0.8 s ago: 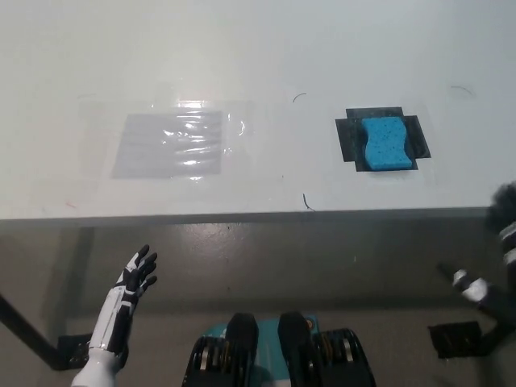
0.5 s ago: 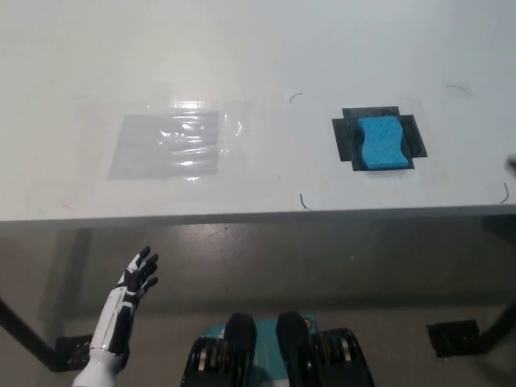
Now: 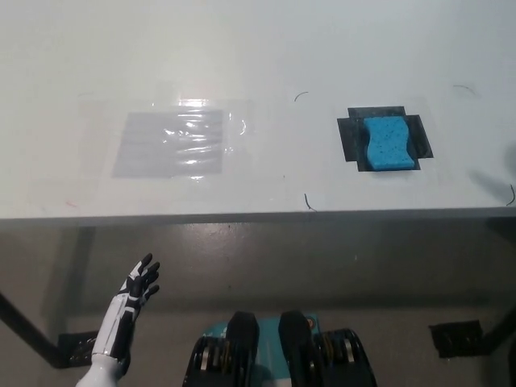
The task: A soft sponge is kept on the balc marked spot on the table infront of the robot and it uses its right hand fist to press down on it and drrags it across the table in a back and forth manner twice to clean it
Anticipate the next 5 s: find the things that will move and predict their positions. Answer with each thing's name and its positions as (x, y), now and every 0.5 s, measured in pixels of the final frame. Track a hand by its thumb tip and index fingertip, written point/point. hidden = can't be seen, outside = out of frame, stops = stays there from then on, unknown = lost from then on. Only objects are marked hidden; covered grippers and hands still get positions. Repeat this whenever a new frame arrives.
blue sponge: (388, 143) (388, 143) (388, 143) (387, 146) (384, 148) (306, 165) (229, 184) (274, 170) (471, 159) hidden (479, 154)
left robot hand: (139, 277)/(150, 255) (141, 283)/(152, 262) (150, 285)/(161, 261) (152, 283)/(164, 259) (152, 283)/(163, 258) (152, 279)/(163, 255) (152, 277)/(164, 252) (152, 277)/(164, 253) (147, 278)/(159, 253) stops
right robot hand: outside (425, 0)/(451, 0) (351, 113)/(375, 101) (356, 128)/(378, 119) (355, 135)/(376, 126) (266, 155)/(297, 140) (183, 179)/(221, 159) (231, 162)/(270, 145) (437, 137)/(471, 128) outside (449, 123)/(493, 129)

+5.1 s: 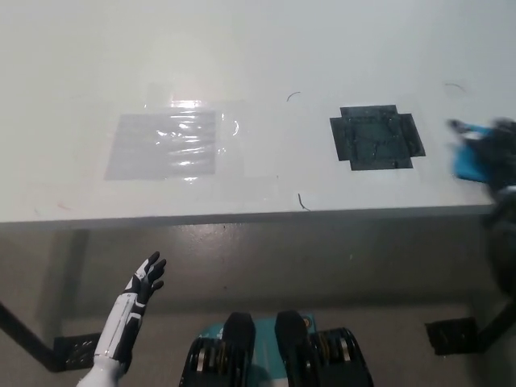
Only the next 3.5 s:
blue sponge: (479, 154) (384, 149) (377, 144) stops
right robot hand: (449, 123)/(493, 129) (352, 125)/(394, 124) (366, 99)/(406, 65) (395, 81)/(453, 25) (413, 228)/(461, 159) (391, 344)/(439, 277) (383, 320)/(428, 251) (377, 304)/(421, 233)

